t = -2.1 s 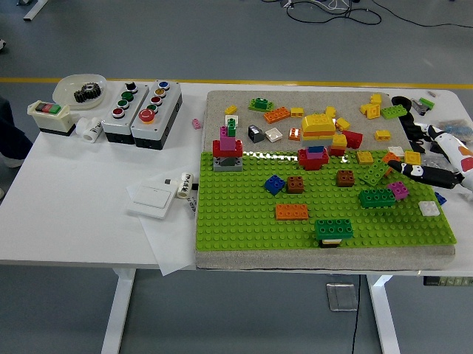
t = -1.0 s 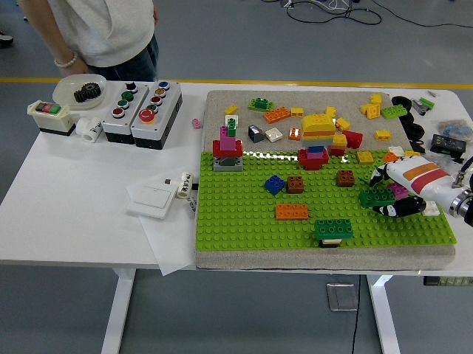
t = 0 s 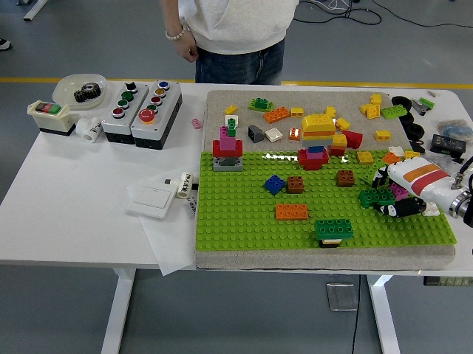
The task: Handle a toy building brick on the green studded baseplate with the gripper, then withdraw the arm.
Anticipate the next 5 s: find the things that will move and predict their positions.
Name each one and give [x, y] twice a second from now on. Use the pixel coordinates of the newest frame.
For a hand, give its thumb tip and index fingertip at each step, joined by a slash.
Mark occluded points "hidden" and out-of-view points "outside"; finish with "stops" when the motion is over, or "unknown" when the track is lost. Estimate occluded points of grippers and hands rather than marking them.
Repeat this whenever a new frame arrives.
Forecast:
dark green 2x4 brick: [377, 198] [377, 199] [374, 197] [372, 181] [371, 172] [362, 191] [347, 213] [350, 209] stops
white robot hand: [373, 206]/[373, 187] [372, 206]/[377, 191] [370, 203]/[375, 187] [367, 188]/[373, 174] [365, 178]/[375, 164] [356, 196]/[366, 183] [341, 218]/[351, 204] [341, 219]/[350, 203] [344, 180]/[356, 163] [368, 199]/[378, 179] [390, 204]/[392, 178]
human hand (bead bracelet) on the left: [197, 56]/[192, 61] [219, 37]/[214, 41] [233, 47]/[230, 58] [231, 69]/[224, 74] [192, 38]/[189, 43] outside outside outside outside outside outside
human hand (black watch) on the right: outside outside outside outside outside outside [329, 53]/[330, 58] [338, 58]/[338, 65] [324, 52]/[325, 58] outside [344, 157]/[346, 173]

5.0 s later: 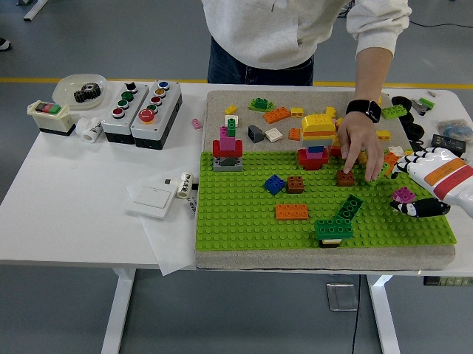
white robot hand: [390, 204]/[392, 178] [405, 206]/[404, 179] [411, 204]/[409, 176] [408, 198]/[406, 170] [393, 202]/[387, 176] [408, 209]/[402, 183] [404, 206]/[406, 183] [406, 203]/[409, 181] [401, 207]/[406, 183] [399, 210]/[405, 183] [397, 211]/[403, 185]
human hand (black watch) on the right: [344, 157]/[346, 173] [356, 190]/[361, 209] [367, 196]/[383, 211] [341, 117]/[347, 120] outside outside outside outside outside outside outside

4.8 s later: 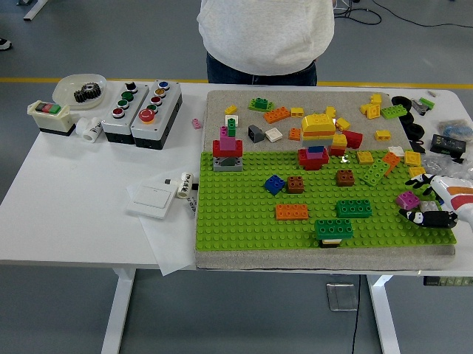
white robot hand: [399, 211]/[405, 184] [395, 211]/[401, 187] [397, 209]/[403, 192] [398, 207]/[404, 196] [398, 206]/[403, 199] [397, 204]/[402, 198] [397, 195]/[401, 188] [404, 208]/[399, 183] [414, 217]/[403, 184] [416, 214]/[409, 190] [415, 213]/[409, 194]

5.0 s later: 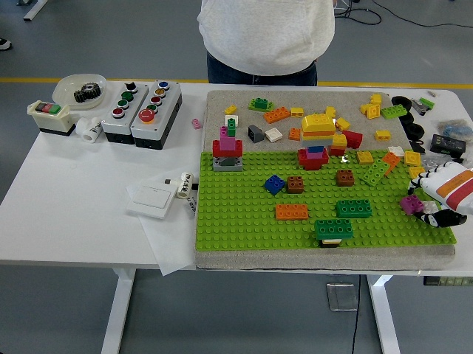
magenta 2x2 brick: [412, 205] [412, 206] [410, 204] [408, 199] [390, 202] [354, 224] [340, 226] [337, 223] stops
white robot hand: [415, 213]/[409, 194] [413, 215]/[409, 196] [411, 213]/[409, 195] [408, 208]/[408, 189] [389, 212]/[389, 192] [354, 235]/[351, 213] [341, 236]/[336, 214] [337, 233]/[333, 211] stops
human hand (black watch) on the right: outside outside outside outside outside outside outside outside [305, 51]/[306, 56] [296, 41]/[298, 46] [299, 41]/[300, 46]

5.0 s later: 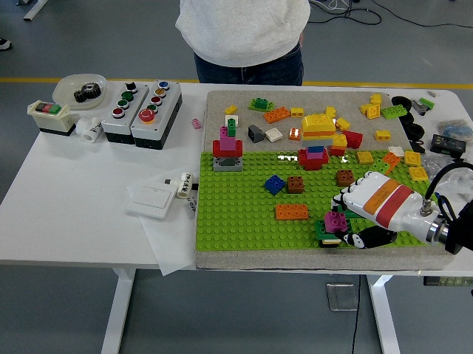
robot's right hand: [340, 218] [339, 219] [339, 218] [338, 217] [336, 216] [337, 215] [337, 215] [336, 213] [335, 213] [334, 213] [332, 210]

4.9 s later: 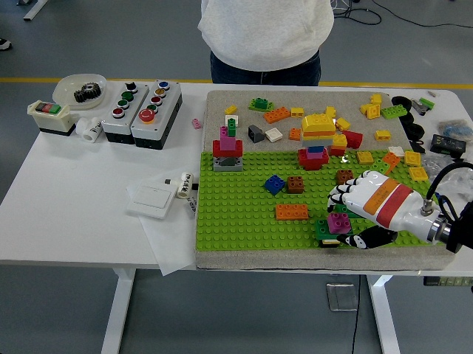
white robot hand: [337, 237]/[330, 212] [336, 231]/[323, 180] [335, 218]/[325, 159] [333, 215]/[333, 175] [329, 237]/[330, 209] [330, 247]/[331, 219] [334, 246]/[337, 221] [336, 247]/[338, 222] [336, 249]/[337, 224] [334, 252]/[335, 226] [333, 254]/[333, 228]

